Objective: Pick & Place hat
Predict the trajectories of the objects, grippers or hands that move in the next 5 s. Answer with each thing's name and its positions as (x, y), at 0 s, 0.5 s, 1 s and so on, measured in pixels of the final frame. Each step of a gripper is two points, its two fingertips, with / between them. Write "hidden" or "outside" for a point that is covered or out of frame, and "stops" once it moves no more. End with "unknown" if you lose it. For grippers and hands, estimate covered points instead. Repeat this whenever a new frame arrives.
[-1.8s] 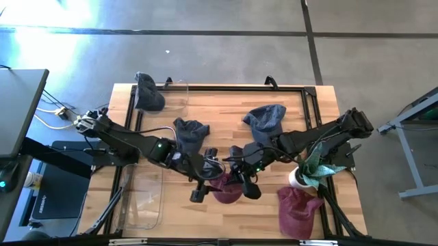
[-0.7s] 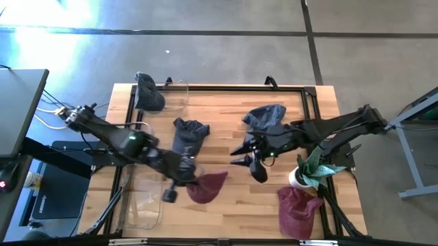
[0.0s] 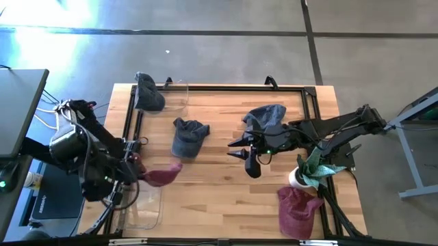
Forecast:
maroon cap: (156, 174) (152, 175) (147, 176) (144, 177) (144, 177) (143, 179) stops
blue denim cap: (266, 124) (266, 124) (266, 124) (266, 124) (266, 124) (266, 124) (266, 124) (266, 124) (266, 122) (251, 130) (233, 152)
robot's left gripper: (148, 178)/(148, 178) (140, 181)/(140, 181) (141, 172)/(141, 173) (137, 162)/(137, 170) (146, 167)/(147, 172) (147, 165)/(148, 165) (158, 161)/(158, 162) (181, 163)/(181, 163) (207, 166)/(207, 166) (213, 149)/(213, 149) (211, 142)/(213, 150)
robot's right gripper: (228, 153)/(229, 146) (228, 153)/(228, 146) (227, 151)/(228, 145) (227, 151)/(228, 145) (227, 146)/(228, 140) (218, 142)/(219, 137) (238, 145)/(240, 140) (267, 159)/(265, 147) (269, 143)/(267, 133) (258, 132)/(258, 131) (243, 138)/(243, 137)

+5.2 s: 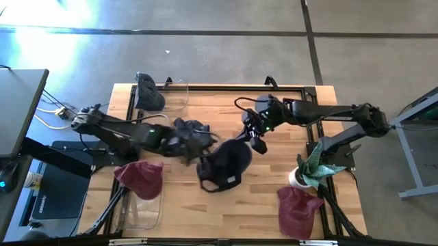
blue denim cap: (224, 165) (224, 173) (227, 156) (233, 140) (234, 139) (231, 143) (230, 145) (230, 145) (230, 144) stops
robot's left gripper: (218, 143)/(221, 154) (226, 151)/(227, 153) (224, 134)/(224, 134) (231, 118)/(231, 118) (231, 119)/(231, 119) (228, 118)/(228, 118) (228, 120)/(228, 120) (228, 121)/(228, 121) (229, 127)/(229, 127) (225, 122)/(225, 122) (227, 110)/(231, 114)
robot's right gripper: (236, 141)/(236, 141) (236, 150)/(236, 149) (254, 135)/(254, 126) (260, 167)/(254, 157) (243, 164)/(241, 155) (244, 181)/(243, 179) (235, 162)/(236, 153) (224, 154)/(224, 154) (223, 140)/(223, 139) (233, 156)/(234, 155) (248, 160)/(248, 157)

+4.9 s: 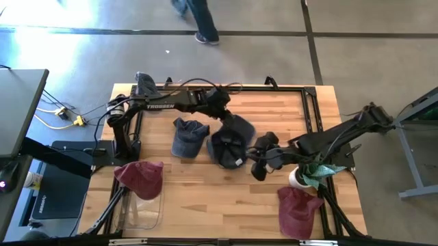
blue denim cap: (231, 142) (231, 138) (230, 137) (230, 138) (228, 164) (227, 173) (226, 173) (231, 170) (241, 164) stops
robot's left gripper: (228, 114)/(231, 116) (219, 119)/(222, 124) (191, 148)/(193, 152) (198, 152)/(200, 156) (203, 156)/(204, 160) (205, 156)/(206, 161) (204, 160)/(205, 165) (204, 161)/(205, 165) (206, 162)/(206, 167) (221, 167)/(223, 171) (211, 162)/(214, 165)
robot's right gripper: (246, 156)/(247, 155) (238, 168)/(240, 159) (223, 157)/(225, 149) (221, 158)/(222, 150) (226, 173)/(226, 172) (236, 181)/(235, 178) (235, 203)/(230, 195) (231, 183)/(231, 183) (243, 160)/(244, 160) (245, 162)/(247, 159) (258, 165)/(258, 165)

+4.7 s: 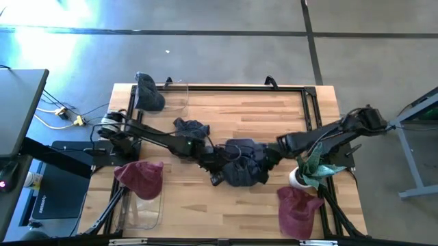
blue denim cap: (243, 163) (242, 159) (242, 156) (241, 152) (247, 149) (248, 148) (248, 148) (242, 149) (236, 152) stops
robot's left gripper: (222, 170)/(223, 173) (211, 158)/(213, 161) (219, 167)/(220, 171) (221, 161)/(223, 165) (221, 154)/(223, 157) (216, 154)/(219, 157) (196, 158)/(198, 162) (187, 155)/(190, 159) (200, 155)/(203, 159) (216, 161)/(219, 164) (208, 156)/(211, 159)
robot's right gripper: (252, 174)/(253, 172) (255, 165)/(255, 164) (241, 166)/(241, 166) (247, 160)/(247, 160) (259, 154)/(259, 154) (257, 157)/(257, 157) (243, 172)/(245, 164) (226, 159)/(227, 158) (225, 163)/(226, 160) (242, 169)/(242, 168) (253, 161)/(253, 161)

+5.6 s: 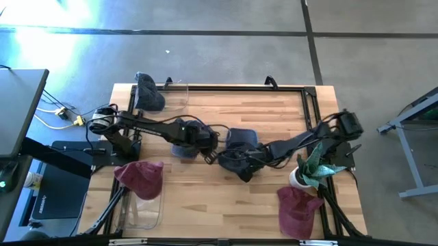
blue denim cap: (239, 151) (237, 151) (236, 152) (236, 152) (231, 151) (239, 158) (239, 166) (236, 165) (230, 160) (225, 162) (221, 169)
robot's left gripper: (208, 147)/(211, 150) (201, 137)/(204, 140) (199, 144)/(201, 148) (195, 158)/(196, 162) (206, 157)/(206, 162) (229, 154)/(225, 166) (233, 149)/(230, 161) (231, 160)/(231, 163) (221, 157)/(221, 157) (222, 155)/(222, 155) (217, 163)/(216, 163)
robot's right gripper: (243, 165)/(243, 165) (238, 161)/(238, 161) (248, 180)/(245, 172) (246, 174)/(245, 171) (240, 159)/(240, 159) (236, 156)/(236, 156) (235, 157)/(235, 157) (238, 161)/(238, 160) (245, 154)/(244, 148) (238, 159)/(237, 152) (245, 175)/(245, 175)

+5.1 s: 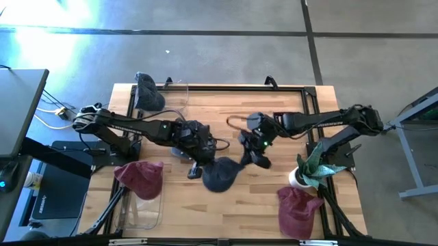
blue denim cap: (220, 171) (220, 168) (220, 165) (220, 163) (229, 173) (231, 178) (237, 182) (228, 172) (214, 175) (221, 177) (228, 178)
robot's left gripper: (216, 165)/(216, 165) (216, 160)/(216, 160) (216, 160)/(216, 160) (216, 160)/(216, 160) (212, 155)/(210, 164) (224, 161)/(220, 172) (225, 173)/(220, 178) (220, 174)/(219, 174) (222, 169)/(222, 169) (222, 168)/(222, 168) (218, 170)/(217, 172)
robot's right gripper: (241, 168)/(241, 167) (230, 160)/(230, 150) (229, 155)/(227, 148) (224, 166)/(222, 160) (227, 172)/(227, 171) (230, 178)/(230, 178) (238, 176)/(238, 176) (238, 177)/(238, 177) (247, 170)/(243, 159) (240, 177)/(236, 167) (239, 176)/(239, 176)

